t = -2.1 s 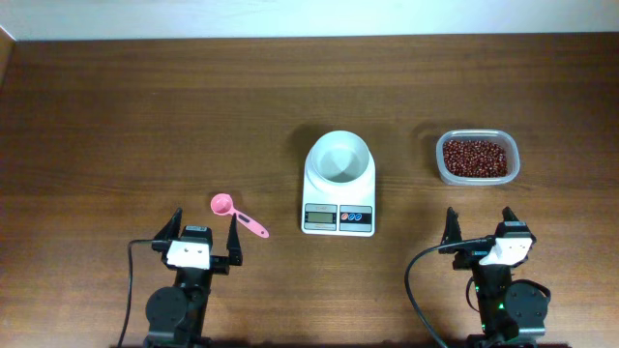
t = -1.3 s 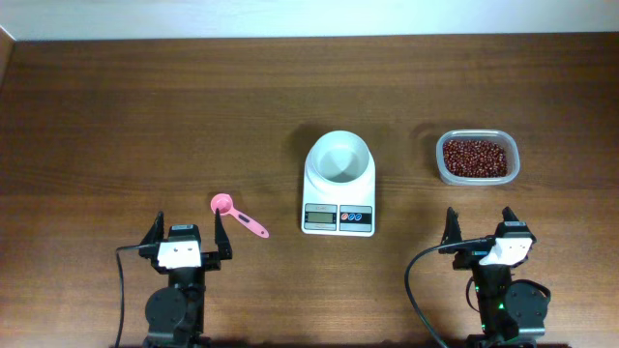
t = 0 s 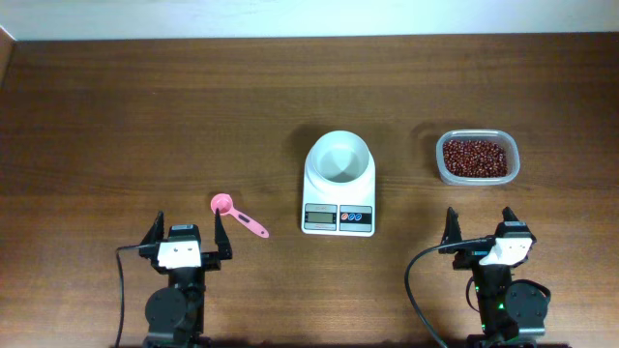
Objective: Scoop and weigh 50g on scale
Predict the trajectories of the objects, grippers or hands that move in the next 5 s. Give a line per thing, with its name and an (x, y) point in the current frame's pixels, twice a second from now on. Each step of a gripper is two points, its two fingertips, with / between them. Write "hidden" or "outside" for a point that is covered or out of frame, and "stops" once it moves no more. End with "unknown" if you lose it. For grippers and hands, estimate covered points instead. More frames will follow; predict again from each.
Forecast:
robot's left gripper: (163, 212)/(217, 210) (163, 212)/(217, 210) (155, 206)/(211, 202) (127, 207)/(185, 194) (129, 209)/(188, 197) (120, 216)/(181, 203) (160, 200)/(219, 202) (198, 205)/(248, 222) (163, 206)/(209, 199) (161, 175)/(213, 151) (178, 211)/(210, 184)

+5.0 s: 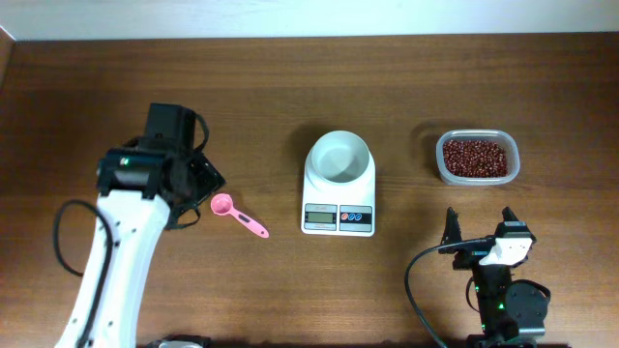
pink measuring scoop: (236, 214) (236, 214) (236, 214) (237, 214) (237, 215) (238, 217) (237, 223) (227, 222) (221, 222) (200, 194) (225, 194)
robot's left gripper: (177, 211)/(210, 183) (196, 216)/(215, 197) (213, 225)/(226, 209) (214, 221)/(225, 207) (214, 214)/(221, 205) (216, 228)/(219, 222) (218, 231)/(219, 231) (202, 226)/(202, 225) (195, 231)/(195, 231) (174, 204)/(174, 204) (203, 200)/(203, 200)

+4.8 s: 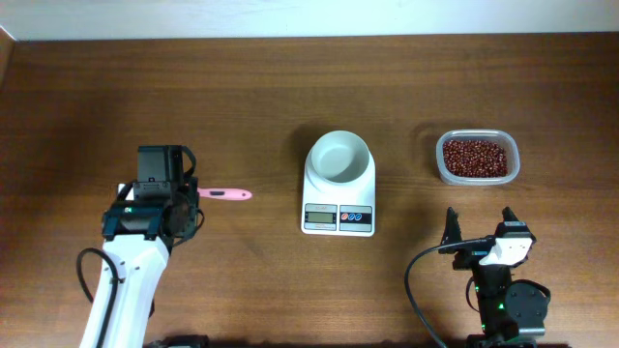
pink measuring scoop: (212, 193) (245, 195) (243, 192) (246, 195) (250, 199) (265, 210) (283, 223) (291, 231) (294, 234) stops
robot's left gripper: (186, 201)/(186, 201) (223, 201)/(223, 201) (220, 198)/(220, 198) (219, 192)/(219, 192) (225, 199)/(225, 199) (253, 222)/(253, 222) (264, 227)/(264, 227) (274, 238)/(274, 238) stops
robot's right gripper: (452, 209)/(504, 208) (425, 217)/(464, 209) (429, 216)/(442, 211) (444, 196)/(467, 195) (396, 191)/(415, 179) (333, 224)/(348, 221) (292, 232)/(316, 231) (289, 233)/(306, 234) (291, 238)/(300, 238) stops

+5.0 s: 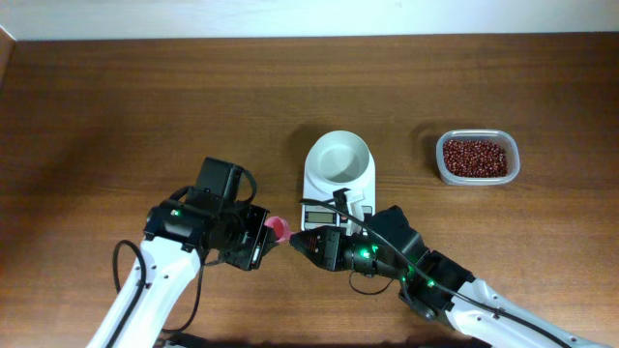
pink measuring scoop: (295, 235) (293, 238) (312, 245) (397, 189) (419, 170) (453, 167) (455, 167) (456, 167) (466, 166) (496, 164) (494, 165)
robot's left gripper: (277, 242)/(277, 242) (276, 244)/(276, 244) (261, 261)/(275, 222) (259, 255)/(271, 220) (308, 226)/(308, 226) (289, 228)/(298, 220) (317, 211)/(317, 211) (340, 222)/(340, 222) (354, 212)/(354, 212) (349, 213)/(349, 213) (350, 218)/(350, 218)
robot's right gripper: (293, 239)/(299, 239) (296, 238)/(297, 238) (312, 243)/(313, 243) (404, 191)/(404, 191) (425, 174)/(425, 174) (456, 174)/(456, 174) (457, 175)/(458, 175) (457, 175)/(458, 175) (464, 173)/(464, 173) (497, 173)/(497, 173) (495, 172)/(495, 173)

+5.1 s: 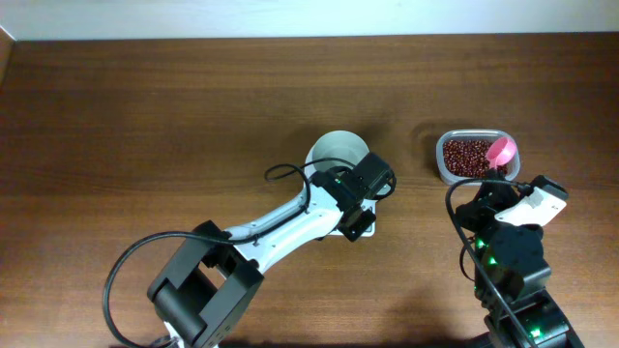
pink measuring scoop: (493, 165) (494, 163) (492, 161) (492, 160) (494, 147) (493, 111) (491, 129) (490, 161) (483, 160) (503, 162) hidden
robot's left gripper: (351, 216)/(351, 216) (351, 215)/(351, 215) (351, 213)/(351, 213) (350, 214)/(350, 214) (335, 228)/(335, 228) (319, 162)/(325, 166) (292, 144)/(309, 153) (277, 134)/(325, 159) (259, 167)/(294, 202) (262, 171)/(293, 209) (272, 182)/(301, 223)
robot's right gripper: (494, 172)/(494, 172) (494, 170)/(494, 170) (492, 169)/(493, 169) (493, 168)/(493, 168) (496, 156)/(496, 157) (491, 120)/(492, 121) (472, 127)/(472, 127) (494, 161)/(494, 162) (476, 158)/(476, 159) (509, 162)/(510, 162) (511, 160)/(512, 160)

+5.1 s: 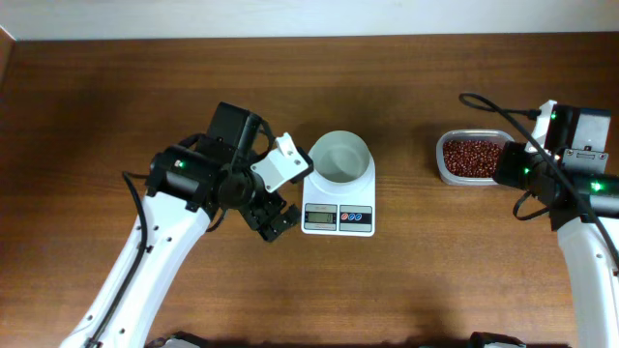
pink measuring scoop: hidden hidden hidden (505, 148) (502, 144) (495, 151) hidden (481, 167) (484, 168) (491, 167) (499, 163)
robot's right gripper: (512, 159)/(512, 159) (512, 157)/(512, 157) (512, 157)/(512, 157) (502, 147)/(502, 147) (500, 144)/(500, 144) (484, 158)/(485, 158) (498, 155)/(498, 155) (477, 166)/(477, 166) (489, 169)/(489, 170) (481, 170)/(481, 170) (505, 164)/(505, 164)

